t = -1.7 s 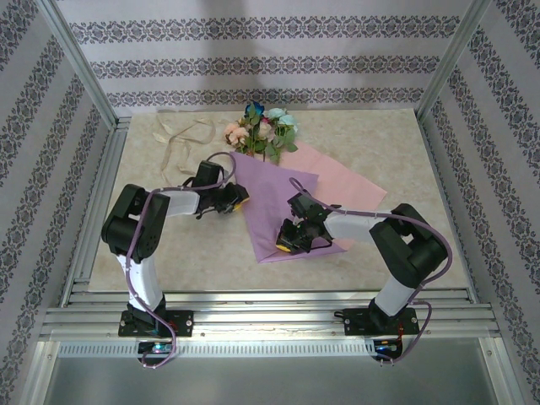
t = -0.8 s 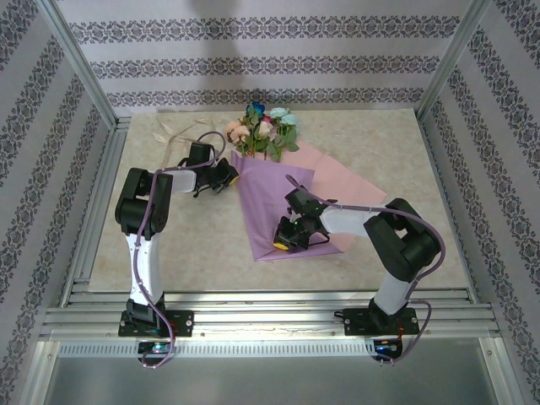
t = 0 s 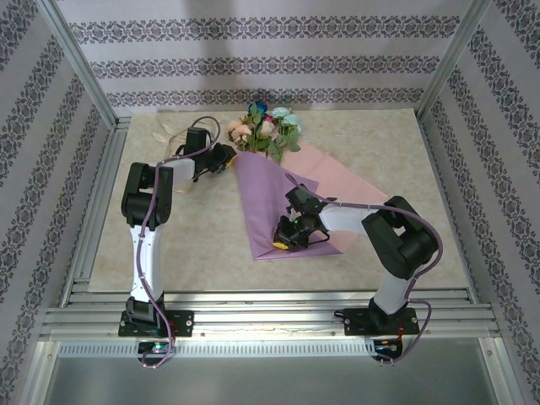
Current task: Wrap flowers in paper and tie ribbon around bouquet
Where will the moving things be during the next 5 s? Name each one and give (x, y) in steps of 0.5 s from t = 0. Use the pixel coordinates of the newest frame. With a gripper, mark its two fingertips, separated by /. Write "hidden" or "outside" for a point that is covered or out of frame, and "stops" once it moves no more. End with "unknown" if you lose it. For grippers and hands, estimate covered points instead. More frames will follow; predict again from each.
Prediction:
bunch of artificial flowers: (265, 140) (265, 140) (265, 140) (262, 140) (262, 141) (261, 142) (259, 143) (254, 144) (249, 146) (248, 146) (240, 149)
purple and pink wrapping paper: (300, 200) (300, 200) (300, 200) (300, 200) (300, 200) (299, 201) (298, 201) (295, 201) (292, 200) (291, 200) (287, 201)
robot's left gripper: (232, 158)/(234, 154) (228, 166)/(234, 157) (242, 208)/(250, 200) (247, 213)/(248, 213) (248, 222)/(255, 216) (252, 233)/(259, 226) (258, 244)/(258, 244) (257, 250)/(263, 245) (258, 256)/(266, 250) (260, 260)/(266, 255) (264, 261)/(264, 261)

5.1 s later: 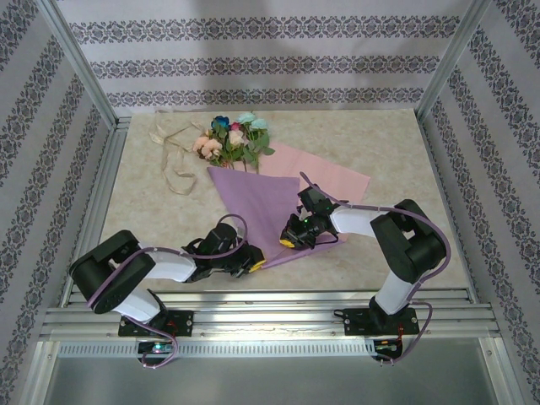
purple and pink wrapping paper: (286, 201) (286, 201) (283, 202) (285, 203) (285, 203) (285, 203) (282, 201) (276, 200) (270, 198) (262, 194) (259, 192)
robot's left gripper: (263, 262)/(265, 260) (262, 265)/(266, 260) (264, 266)/(264, 266) (245, 265)/(257, 255) (264, 240)/(273, 234) (267, 240)/(275, 235) (266, 238)/(274, 234) (265, 237)/(273, 233) (265, 235)/(273, 231) (258, 222)/(266, 218) (265, 230)/(268, 228)
robot's right gripper: (281, 242)/(282, 243) (281, 242)/(282, 243) (282, 243)/(282, 244) (300, 222)/(308, 230) (345, 233)/(352, 243) (344, 243)/(347, 246) (338, 235)/(342, 246) (337, 239)/(338, 240) (296, 220)/(297, 220) (274, 223)/(274, 223) (276, 221)/(276, 221)

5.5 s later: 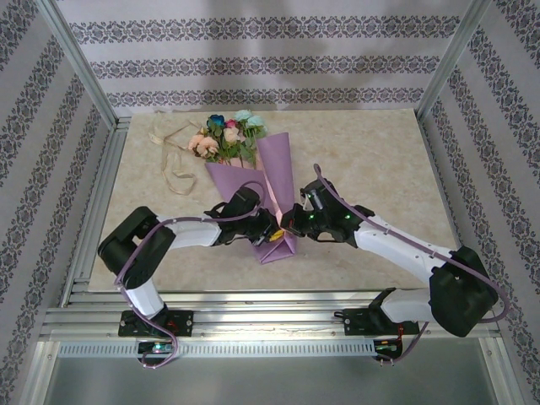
bunch of artificial flowers: (232, 147) (232, 147) (232, 147) (232, 147) (232, 147) (232, 147) (232, 147) (232, 148) (233, 148) (264, 146) (281, 142)
purple and pink wrapping paper: (260, 192) (258, 193) (256, 193) (252, 195) (250, 197) (250, 199) (250, 201) (251, 202) (251, 203) (264, 201) (268, 197)
robot's left gripper: (282, 232)/(284, 230) (277, 238)/(280, 235) (231, 223)/(233, 220) (231, 224)/(231, 224) (215, 211)/(219, 205) (243, 199)/(247, 193) (241, 218)/(244, 214) (241, 219)/(244, 215) (240, 218)/(244, 214) (254, 207)/(261, 202) (259, 219)/(267, 212)
robot's right gripper: (281, 225)/(281, 225) (277, 226)/(278, 227) (269, 230)/(269, 230) (252, 242)/(253, 242) (249, 248)/(250, 248) (249, 248)/(250, 248) (264, 215)/(273, 219) (276, 216)/(286, 219) (272, 218)/(272, 218) (287, 228)/(287, 228) (278, 222)/(279, 222)

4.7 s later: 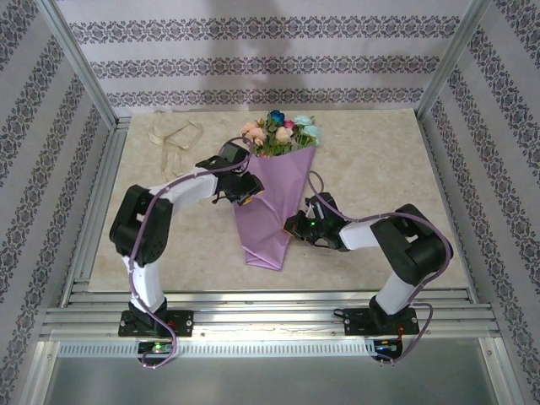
robot's left gripper: (251, 198)/(260, 192) (251, 233)/(259, 226) (243, 241)/(249, 236) (244, 235)/(253, 229) (256, 236)/(264, 231) (253, 239)/(261, 235) (252, 239)/(260, 235) (253, 240)/(261, 236) stops
robot's right gripper: (284, 227)/(284, 227) (278, 222)/(278, 222) (277, 204)/(283, 210) (282, 204)/(288, 209) (292, 199)/(292, 199) (293, 178)/(298, 184) (301, 180)/(301, 180) (305, 168)/(305, 169) (307, 155)/(307, 155) (294, 178)/(302, 187) (289, 207)/(289, 207)

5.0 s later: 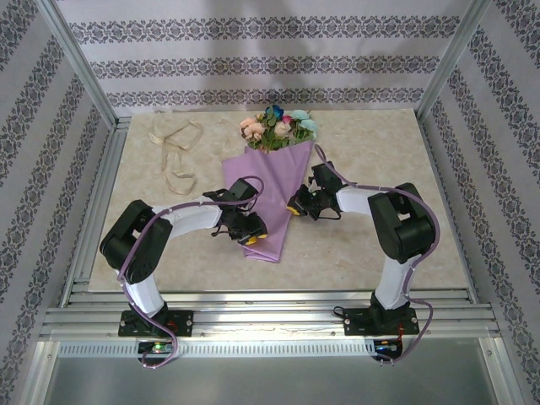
purple and pink wrapping paper: (266, 194) (267, 194) (269, 195) (271, 194) (272, 194) (273, 195) (272, 196) (272, 188) stops
robot's left gripper: (256, 240)/(263, 236) (256, 240)/(264, 236) (257, 240)/(265, 236) (258, 240)/(265, 236) (259, 240)/(266, 236) (258, 234)/(266, 228) (257, 224)/(264, 218) (256, 226)/(264, 218) (219, 170)/(229, 159) (154, 165)/(164, 155) (156, 168)/(166, 162)
robot's right gripper: (289, 207)/(289, 207) (283, 218)/(289, 224) (277, 230)/(286, 237) (273, 237)/(282, 243) (277, 247)/(278, 248) (301, 230)/(302, 231) (289, 201)/(290, 201) (291, 193)/(293, 195) (284, 176)/(291, 181) (283, 177)/(290, 181) (281, 180)/(288, 184)

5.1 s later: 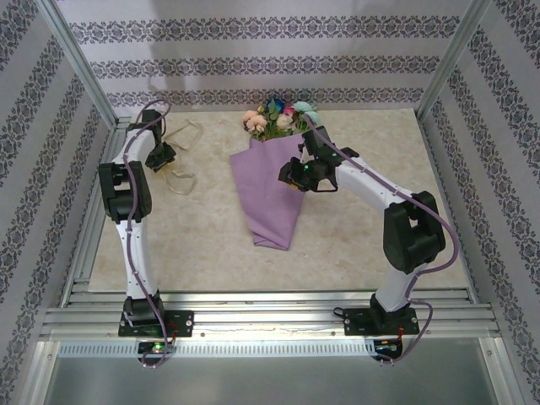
cream ribbon: (175, 154) (190, 155) (211, 156) (259, 184) (262, 189) (265, 193) (267, 196) (269, 195) (279, 193) (305, 205) (319, 230)
robot's left gripper: (159, 168)/(166, 164) (172, 149)/(172, 148) (275, 166)/(275, 166) (301, 184)/(309, 175) (272, 171)/(277, 163) (286, 238)/(298, 232) (254, 211)/(263, 203) (252, 200)/(260, 192) (261, 202)/(273, 194) (252, 198)/(253, 198) (229, 220)/(229, 220)
robot's right gripper: (281, 180)/(288, 184) (282, 180)/(289, 184) (308, 175)/(315, 180) (325, 191)/(333, 196) (289, 170)/(298, 172) (286, 171)/(299, 172) (279, 187)/(295, 183) (289, 184)/(290, 184) (320, 165)/(320, 165) (372, 197)/(372, 198) (373, 255)/(376, 261)

